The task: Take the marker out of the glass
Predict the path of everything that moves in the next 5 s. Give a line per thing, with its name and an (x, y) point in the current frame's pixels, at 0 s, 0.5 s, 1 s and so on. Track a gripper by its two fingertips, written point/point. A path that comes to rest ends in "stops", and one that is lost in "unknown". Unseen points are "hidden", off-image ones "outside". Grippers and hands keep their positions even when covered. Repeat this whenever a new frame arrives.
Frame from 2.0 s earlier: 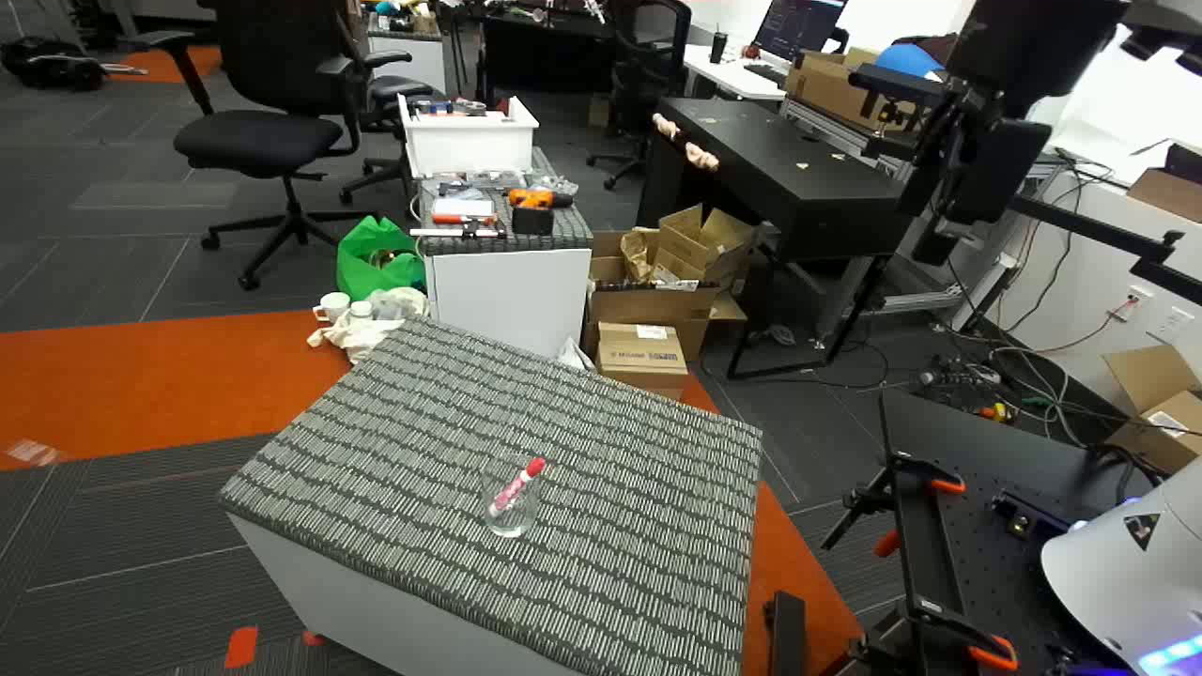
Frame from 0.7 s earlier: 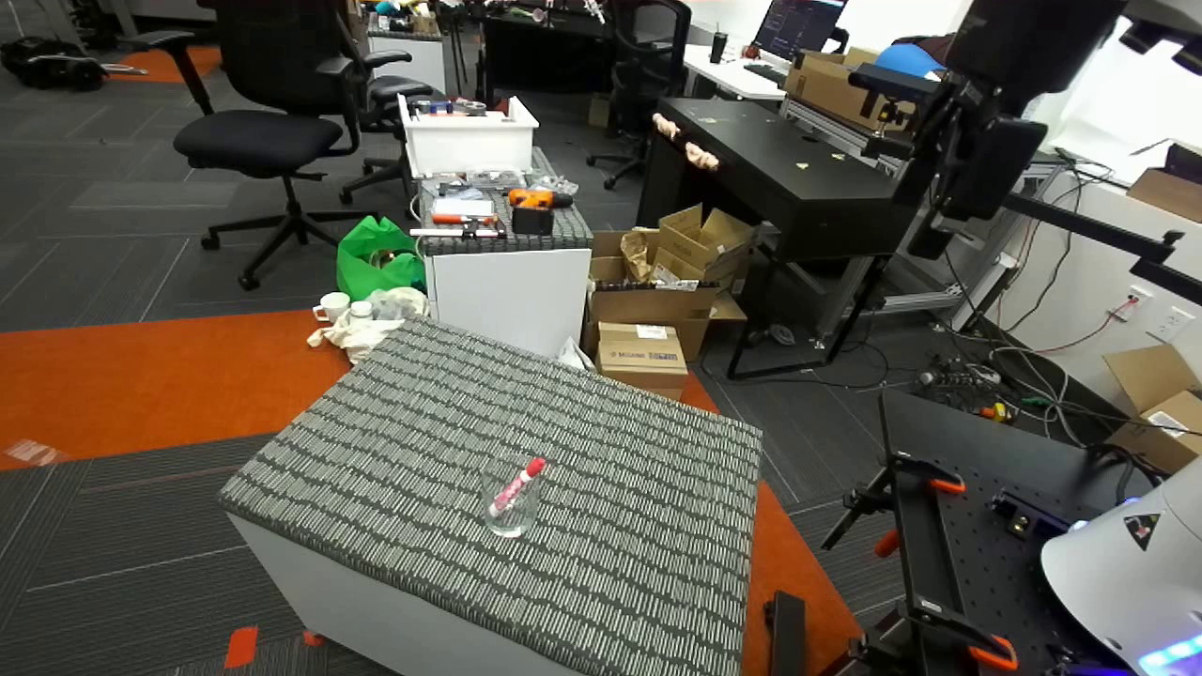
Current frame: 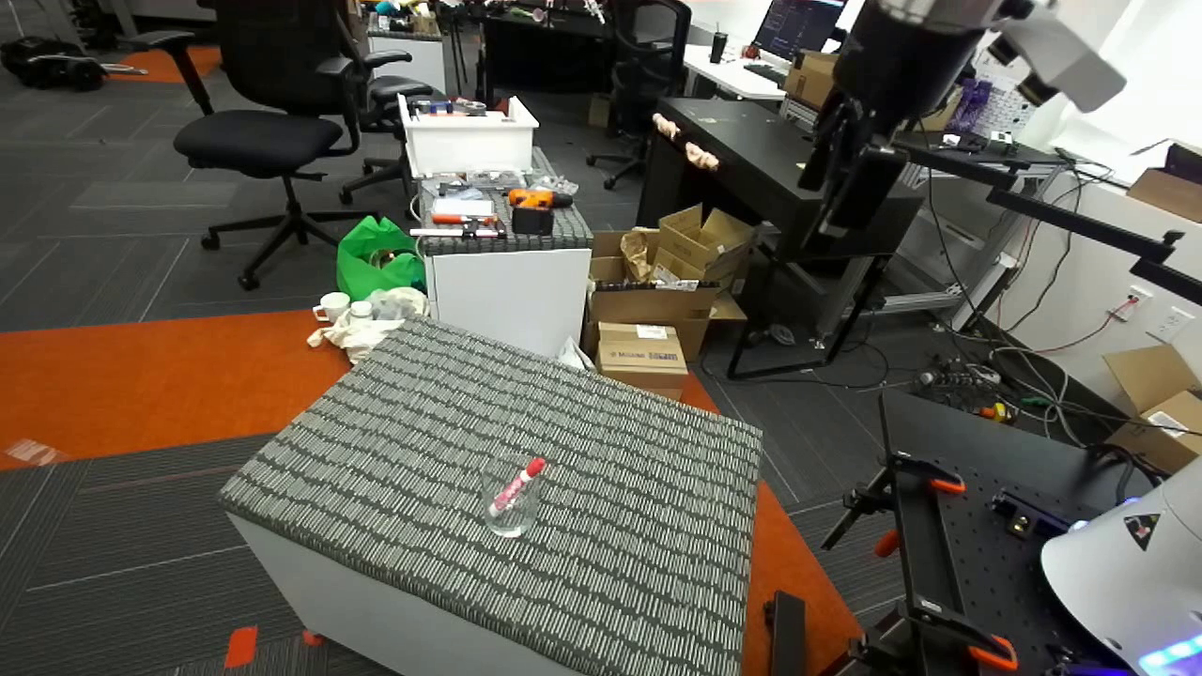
gripper: (804, 188)/(812, 246) (732, 228)/(737, 288) (682, 269)/(685, 331) (642, 304)/(645, 367) (607, 329)/(606, 389) (591, 338)/(589, 398) (588, 343)/(584, 402) (563, 356)/(557, 413) (539, 380)/(532, 437) (523, 401)/(514, 457) (539, 422)/(530, 477)

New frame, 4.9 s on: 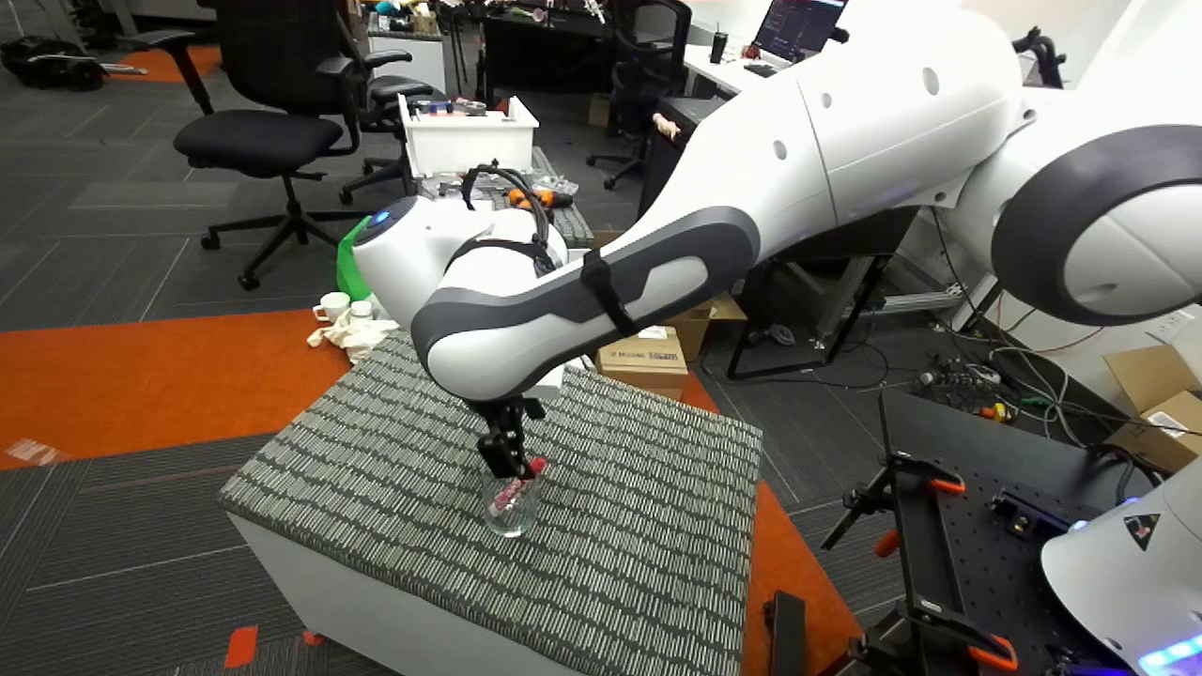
red and white marker: (516, 486) (516, 486) (516, 486) (516, 486) (516, 486) (516, 486) (516, 486) (516, 488) (513, 480) (504, 458) (491, 416)
gripper: (536, 418)/(527, 473) (544, 430)/(536, 484) (549, 438)/(541, 485) (546, 444)/(539, 488) (542, 443)/(534, 485) (543, 447)/(536, 482) (547, 450)/(540, 486) (547, 465)/(545, 476) (543, 462)/(541, 472) (523, 435)/(521, 445) (503, 397)/(500, 407)

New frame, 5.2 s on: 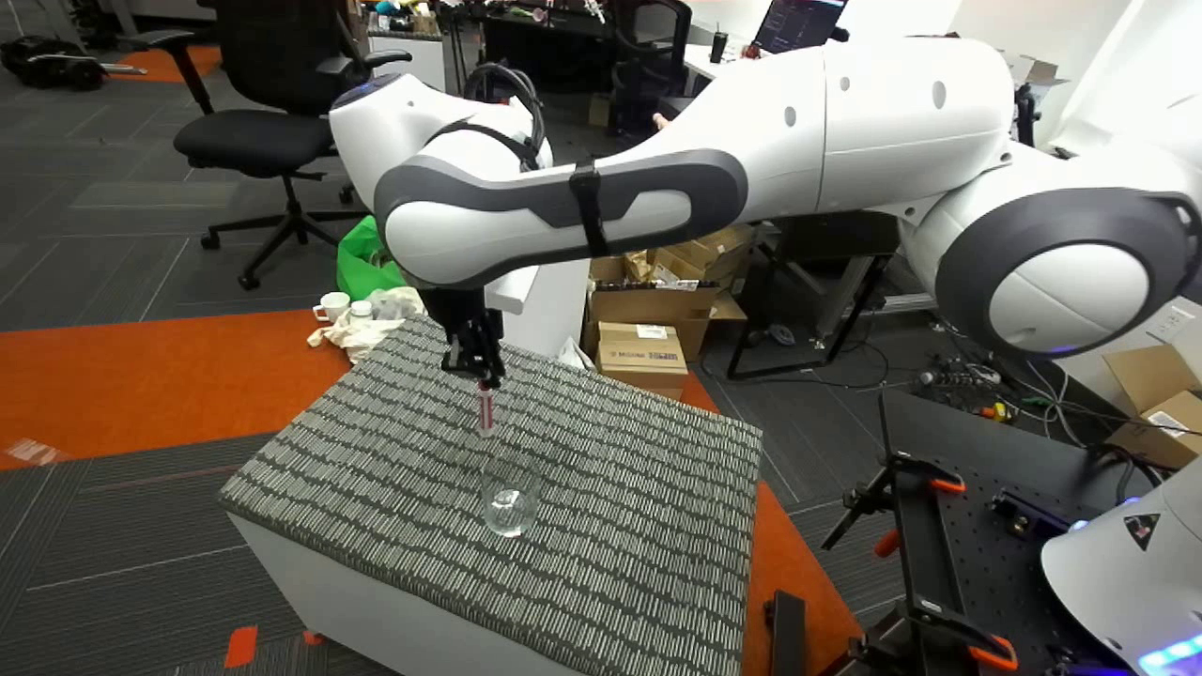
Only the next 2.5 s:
red and white marker: (486, 398) (493, 351) (490, 351) (499, 386) (524, 436) (524, 436)
gripper: (496, 376)/(492, 386) (503, 334)/(498, 342) (502, 340)/(496, 348) (511, 381)/(504, 387) (546, 379)/(519, 405) (564, 365)/(527, 402)

